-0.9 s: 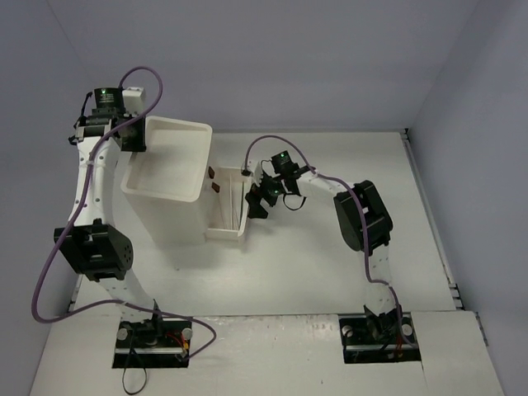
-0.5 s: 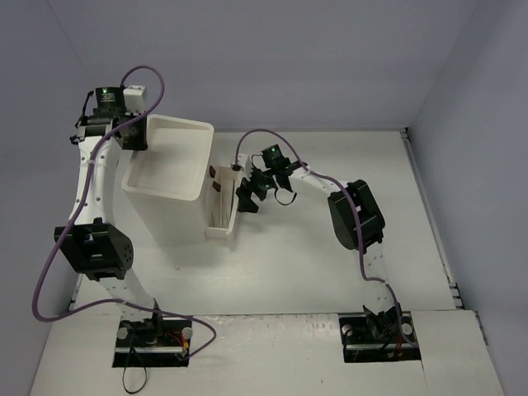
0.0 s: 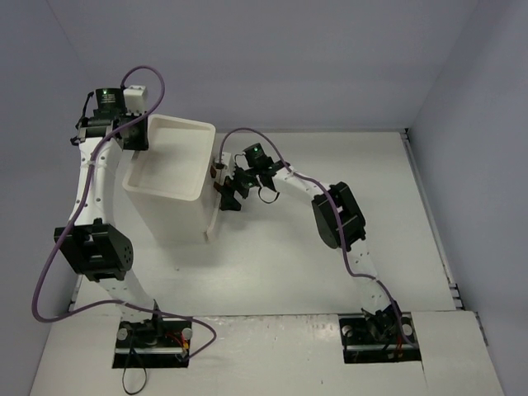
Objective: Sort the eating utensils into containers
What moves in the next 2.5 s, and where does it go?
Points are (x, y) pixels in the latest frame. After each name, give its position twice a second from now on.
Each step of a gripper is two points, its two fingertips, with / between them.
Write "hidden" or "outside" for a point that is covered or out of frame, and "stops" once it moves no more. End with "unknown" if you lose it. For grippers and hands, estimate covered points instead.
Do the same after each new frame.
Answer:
robot's left gripper: (146, 145)/(151, 145) (146, 144)/(151, 145) (134, 131)/(161, 132) (85, 151)/(125, 148) (91, 229)/(129, 221) (90, 238)/(127, 227)
robot's right gripper: (220, 209)/(226, 188) (216, 206)/(225, 187) (241, 167)/(259, 147) (343, 137)/(381, 138) (393, 174)/(434, 186) (386, 185)/(427, 195)

